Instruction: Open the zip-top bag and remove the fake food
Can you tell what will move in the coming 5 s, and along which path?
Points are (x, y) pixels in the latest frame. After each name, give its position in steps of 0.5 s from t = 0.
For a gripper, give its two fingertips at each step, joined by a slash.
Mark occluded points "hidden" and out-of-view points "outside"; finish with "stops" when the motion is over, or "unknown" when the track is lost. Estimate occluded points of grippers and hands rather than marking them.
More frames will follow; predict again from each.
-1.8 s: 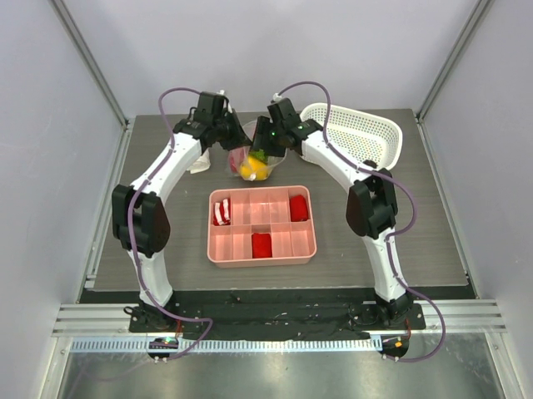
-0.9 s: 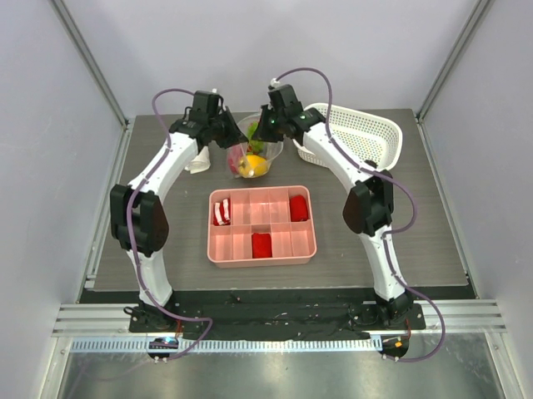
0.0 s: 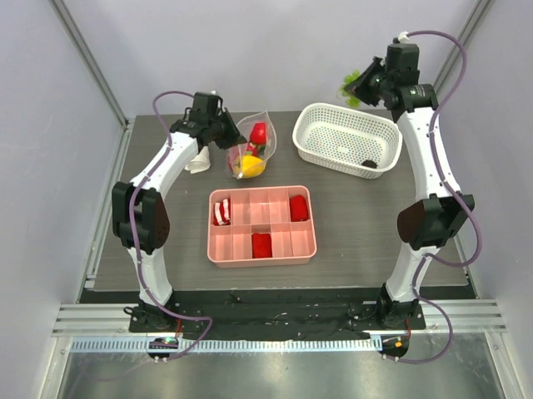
green grapes: (352, 89) (352, 137) (352, 147) hidden (352, 147) stops
robot's left gripper: (245, 140)/(245, 140) (247, 138)/(247, 138) (252, 131)/(252, 131) (253, 131)/(253, 131) (253, 129)/(253, 129) (254, 130)/(254, 130) (252, 132)/(252, 132) stops
robot's right gripper: (346, 90)/(346, 91) (351, 129)/(368, 137) (293, 123)/(311, 127) (265, 130)/(272, 131) (254, 159)/(263, 159) (243, 162)/(263, 165) (243, 165)/(259, 168) (254, 165)/(255, 165) (256, 160)/(258, 161) (243, 161)/(251, 162) (246, 168)/(254, 168)

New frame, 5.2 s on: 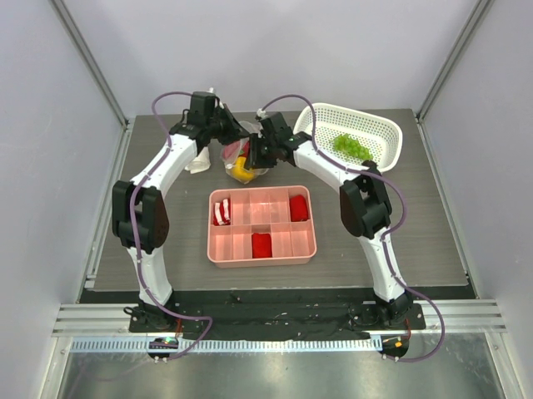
clear zip-top bag: (245, 153) (244, 153) (246, 155) (248, 154) (250, 154) (255, 154) (258, 154) stops
yellow bell pepper: (243, 169) (239, 167) (248, 161) (268, 141) (336, 118) (347, 148) (350, 155) hidden (351, 155) stops
pink-red dragon fruit: (238, 151) (237, 151) (238, 153) (241, 155) (242, 155) (244, 166) (245, 169) (247, 170) stops
robot's left gripper: (250, 134)/(250, 134) (251, 136)/(251, 136) (252, 140)/(252, 140) (252, 139)/(252, 139) (251, 135)/(251, 135) (258, 132)/(258, 132) (262, 128)/(262, 128) stops
robot's right gripper: (245, 167)/(252, 168) (247, 166)/(247, 166) (254, 155)/(254, 155) (272, 134)/(272, 134) (350, 111)/(350, 111) (342, 124)/(363, 129) (269, 135)/(271, 135) (261, 150)/(262, 151) (273, 140)/(279, 141) (255, 141)/(267, 142) (248, 140)/(270, 140)

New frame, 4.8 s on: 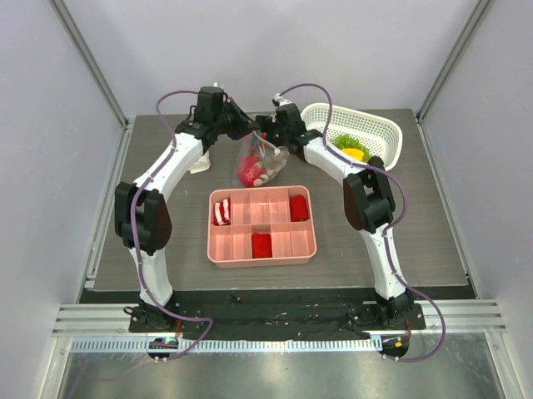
red apple: (262, 136) (257, 139) (257, 140) (255, 143) (251, 145) (252, 141) (259, 129) (294, 111) (337, 120) (339, 139) (316, 140)
robot's left gripper: (260, 126)/(260, 126) (260, 127)/(260, 127) (268, 121)/(268, 121) (251, 126)/(251, 126) (241, 137)/(241, 137) (234, 141)/(234, 141) (241, 134)/(241, 134) (247, 135)/(247, 135) (249, 126)/(249, 126) stops
robot's right gripper: (250, 143)/(271, 145) (242, 138)/(263, 137) (249, 147)/(271, 144) (243, 136)/(265, 132) (232, 150)/(251, 145) (238, 148)/(256, 145) (250, 132)/(269, 134) (255, 107)/(270, 118) (345, 113)/(361, 125) (344, 129)/(368, 139) (280, 111)/(295, 115)

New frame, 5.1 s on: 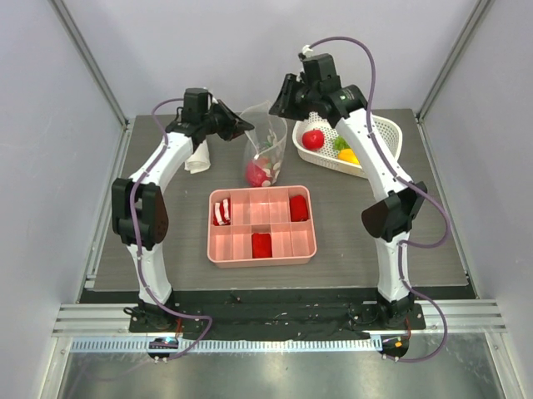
clear zip-top bag: (264, 144) (264, 145) (268, 151) (266, 158) (263, 160) (265, 159) (265, 157) (264, 158) (259, 159) (255, 160) (247, 160)
red apple: (313, 140) (314, 131) (326, 125) (321, 123) (318, 124) stops
pink-red dragon fruit: (258, 171) (258, 171) (258, 171) (257, 172) (252, 170) (256, 170) (257, 168) (257, 167) (252, 165) (247, 163) (240, 164)
robot's left gripper: (253, 126)/(253, 126) (256, 127)/(256, 127) (258, 129)/(258, 129) (250, 138)/(250, 138) (247, 143)/(247, 143) (246, 143)/(246, 143) (248, 146)/(248, 146) (247, 145)/(247, 145) (244, 147)/(244, 147) (239, 149)/(239, 149) (227, 155)/(227, 155)
robot's right gripper: (273, 111)/(281, 113) (262, 124)/(264, 125) (256, 151)/(272, 155) (250, 166)/(272, 170) (246, 163)/(268, 166) (250, 162)/(272, 164) (266, 133)/(266, 133) (251, 153)/(269, 157) (245, 161)/(269, 166) (238, 158)/(262, 162) (230, 160)/(253, 161)

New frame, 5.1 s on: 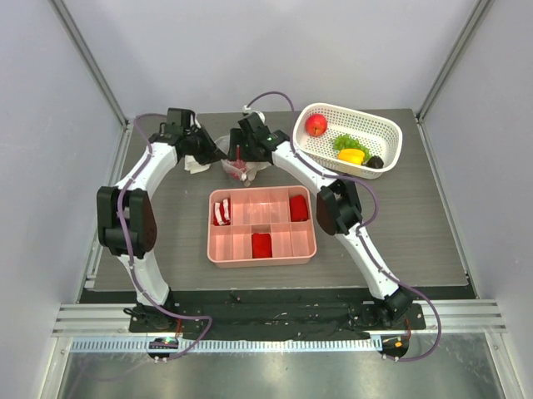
clear zip-top bag: (244, 160) (249, 160) (257, 155) (257, 158) (255, 164) (250, 162) (250, 160) (257, 151) (252, 144) (247, 142) (245, 139)
pink-red dragon fruit: (237, 164) (246, 160) (254, 158) (255, 159) (253, 162) (248, 162) (248, 160) (255, 150) (255, 145) (281, 138) (345, 131)
robot's left gripper: (227, 157)/(227, 157) (228, 161)/(228, 161) (240, 158)/(240, 158) (237, 166)/(237, 166) (237, 172)/(237, 172) (237, 172)/(237, 172) (238, 172)/(238, 172) (242, 167)/(242, 167) (232, 149)/(232, 149) (229, 143)/(229, 143) (228, 133)/(228, 133)
robot's right gripper: (230, 160)/(250, 160) (238, 157)/(259, 156) (261, 126)/(261, 126) (247, 146)/(250, 146) (247, 165)/(269, 161) (238, 164)/(262, 158) (239, 160)/(259, 156) (248, 141)/(268, 150) (248, 142)/(267, 154) (268, 137)/(287, 147) (339, 127)/(363, 134)

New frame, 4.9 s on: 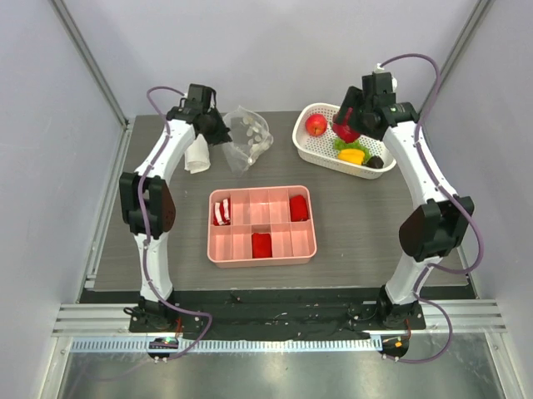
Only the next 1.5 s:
pink-red dragon fruit: (346, 128) (341, 140) (324, 142) (321, 140)
robot's left gripper: (230, 139)/(230, 139) (230, 131)/(237, 128) (223, 124)/(248, 112) (240, 161)/(266, 160)
robot's right gripper: (337, 122)/(361, 131) (333, 136)/(355, 140) (331, 127)/(357, 134) (328, 144)/(358, 152)

